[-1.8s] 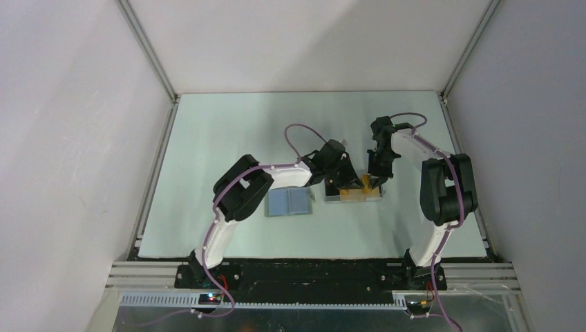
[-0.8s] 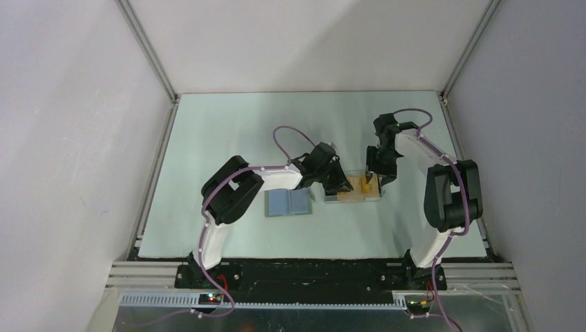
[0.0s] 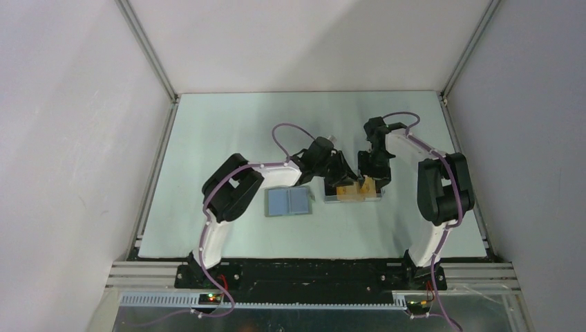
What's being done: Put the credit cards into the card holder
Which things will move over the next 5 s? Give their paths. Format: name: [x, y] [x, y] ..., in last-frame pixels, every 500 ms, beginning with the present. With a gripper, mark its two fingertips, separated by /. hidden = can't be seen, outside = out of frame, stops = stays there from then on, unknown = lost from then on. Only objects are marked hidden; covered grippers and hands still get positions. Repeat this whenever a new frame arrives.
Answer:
orange credit card: [367, 185] [366, 185] [366, 185] [365, 184] [365, 184] [363, 184] [362, 183] [359, 183] [341, 168] [311, 158] [300, 154]
robot's left gripper: [353, 182]/[358, 179] [358, 181]/[363, 177] [356, 181]/[360, 179] [357, 183]/[362, 180] [360, 183]/[365, 181] [353, 190]/[359, 188] [359, 190]/[363, 188] [358, 187]/[358, 187] [346, 172]/[346, 172] [301, 160]/[301, 160] [298, 161]/[298, 161]
robot's right gripper: [361, 188]/[375, 189] [364, 186]/[378, 188] [362, 186]/[375, 188] [363, 186]/[375, 189] [365, 186]/[375, 189] [364, 185]/[373, 189] [364, 185]/[371, 188] [362, 183]/[371, 187] [358, 163]/[377, 172] [327, 153]/[337, 161] [300, 149]/[303, 156]

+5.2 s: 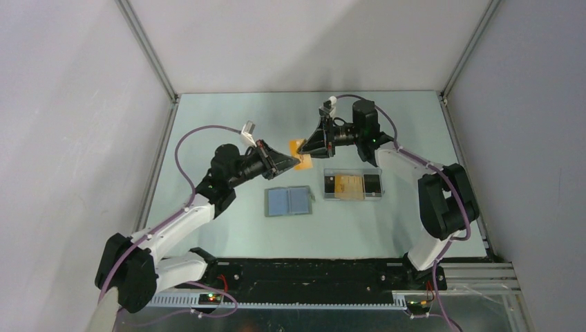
orange credit card: [300, 154] [305, 163] [302, 184] [297, 205] [294, 202] [290, 199] [288, 198] stops
robot's left gripper: [298, 160]/[298, 160] [288, 164]/[295, 156] [258, 201]/[270, 194] [256, 207]/[267, 201] [259, 204]/[267, 201] stops
robot's right gripper: [299, 151]/[300, 154] [303, 157]/[303, 157] [295, 192]/[295, 192] [296, 205]/[296, 205] [293, 201]/[293, 201] [290, 198]/[290, 198] [286, 196]/[286, 196] [283, 196]/[283, 196] [278, 197]/[278, 197] [272, 198]/[285, 199] [278, 198]/[291, 198]

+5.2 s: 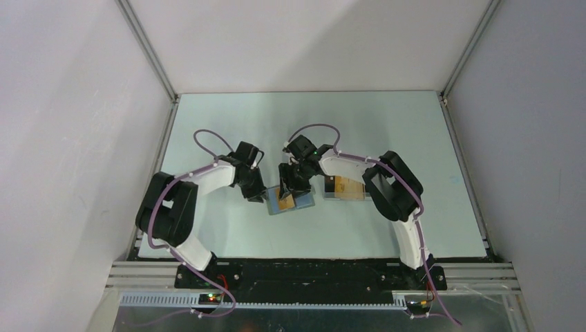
green card holder with blue sleeves: [290, 197] [288, 199] [287, 200] [294, 199] [298, 197] [301, 196] [302, 194] [302, 194] [297, 198] stops
robot's left gripper: [263, 200]/[266, 199] [265, 198]/[268, 196] [251, 203]/[262, 197] [259, 204]/[269, 197] [275, 207]/[283, 200] [277, 206]/[285, 198] [275, 207]/[284, 198] [281, 201]/[289, 192] [283, 190]/[290, 184] stops
robot's right gripper: [281, 199]/[291, 198] [274, 203]/[284, 202] [269, 207]/[284, 205] [286, 203]/[301, 201] [291, 202]/[300, 202] [291, 207]/[295, 207] [294, 198]/[307, 198] [299, 199]/[307, 199] [293, 205]/[298, 206] [283, 208]/[290, 209] [298, 197]/[306, 198]

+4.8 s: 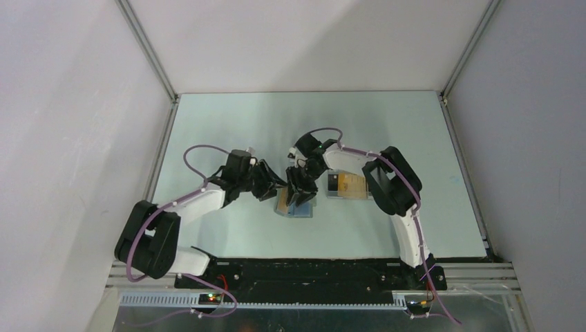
robot's left gripper: [280, 192]/[287, 185] [290, 188]/[297, 182] [302, 193]/[307, 189] [299, 197]/[300, 196] [298, 199]/[298, 199] [303, 198]/[304, 198] [298, 200]/[298, 200] [295, 204]/[296, 203] [286, 199]/[292, 196] [271, 205]/[279, 201] [274, 204]/[277, 202]
robot's right gripper: [288, 204]/[296, 205] [304, 199]/[313, 199] [313, 197]/[323, 196] [314, 195]/[324, 194] [313, 197]/[322, 197] [311, 202]/[322, 201] [314, 201]/[325, 199] [309, 203]/[321, 201] [300, 201]/[312, 200] [294, 199]/[307, 198] [299, 202]/[309, 200]

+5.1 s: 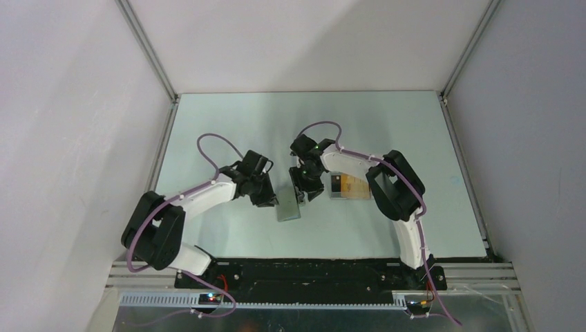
robot's right gripper: [299, 202]/[309, 199] [304, 197]/[313, 196] [302, 198]/[310, 198] [299, 199]/[308, 200] [298, 195]/[307, 195] [297, 201]/[306, 200] [302, 199]/[302, 199] [298, 198]/[298, 198] [295, 201]/[295, 201] [294, 202]/[294, 202] [286, 203]/[296, 202]

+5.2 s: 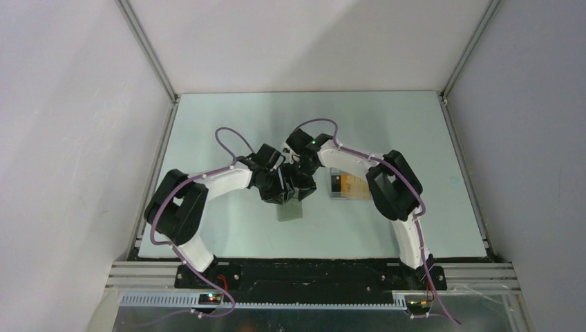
robot's right gripper: [286, 201]/[298, 200] [298, 194]/[303, 195] [297, 202]/[297, 202] [296, 204]/[297, 204] [296, 204]/[297, 204] [294, 204]/[296, 205] [294, 205]/[295, 205] [295, 205]/[295, 205] [296, 207]/[296, 207] stops

